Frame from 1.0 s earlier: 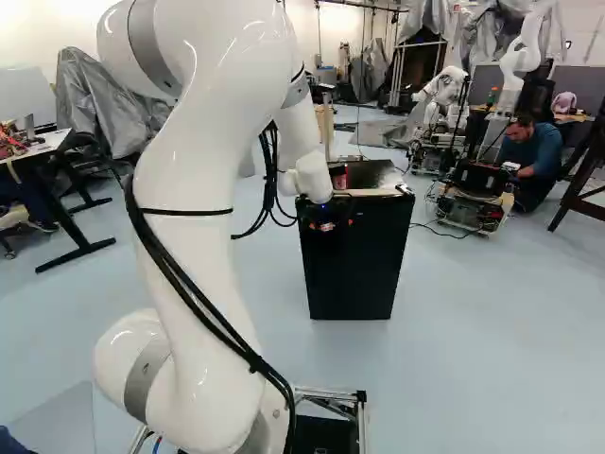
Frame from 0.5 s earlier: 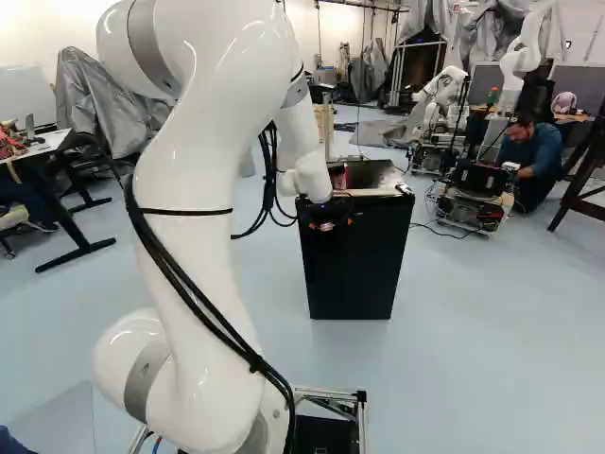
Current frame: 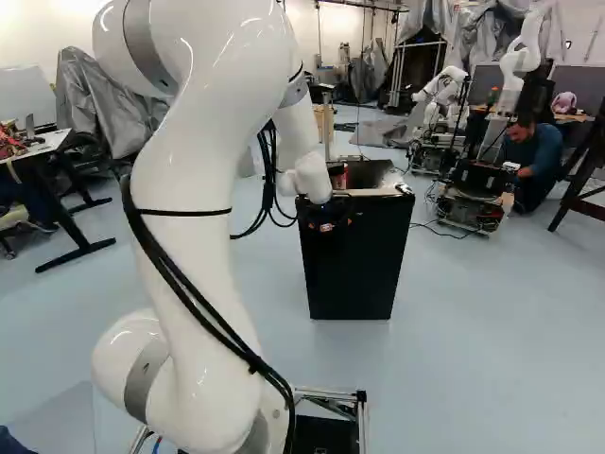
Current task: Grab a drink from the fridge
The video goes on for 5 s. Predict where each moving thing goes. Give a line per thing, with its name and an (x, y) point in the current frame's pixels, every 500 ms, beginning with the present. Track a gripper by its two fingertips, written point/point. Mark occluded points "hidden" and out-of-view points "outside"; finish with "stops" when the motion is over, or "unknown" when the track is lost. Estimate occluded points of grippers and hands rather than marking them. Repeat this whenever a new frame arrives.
robot gripper: (313, 227)/(351, 222) (311, 229)/(350, 224) (311, 225)/(349, 219) (311, 224)/(349, 219) (309, 224)/(347, 219) (306, 214)/(345, 213) (308, 197)/(345, 196) (315, 180)/(351, 180) (324, 171)/(359, 171) (328, 171)/(361, 171) (329, 174)/(360, 174)

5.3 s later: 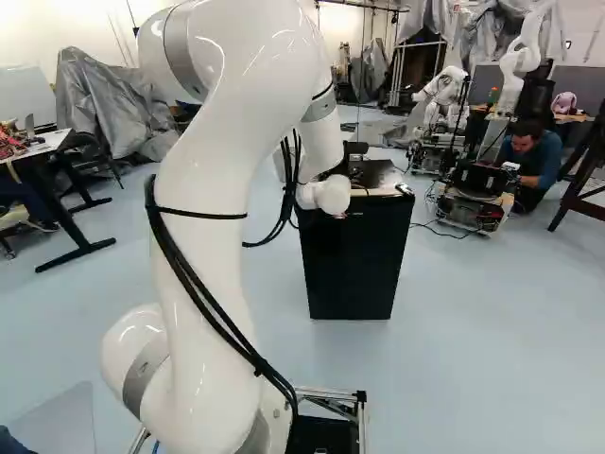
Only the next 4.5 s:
red drink can: hidden hidden hidden hidden hidden hidden (303, 189) (286, 206) (280, 218) (278, 223)
robot gripper: (330, 175)/(360, 175) (331, 172)/(357, 173) (332, 170)/(354, 171) (330, 168)/(352, 169) (320, 172)/(342, 173) (307, 177)/(329, 178) (293, 187)/(315, 188) (276, 204)/(300, 205) (268, 216)/(294, 217) (267, 220)/(292, 221)

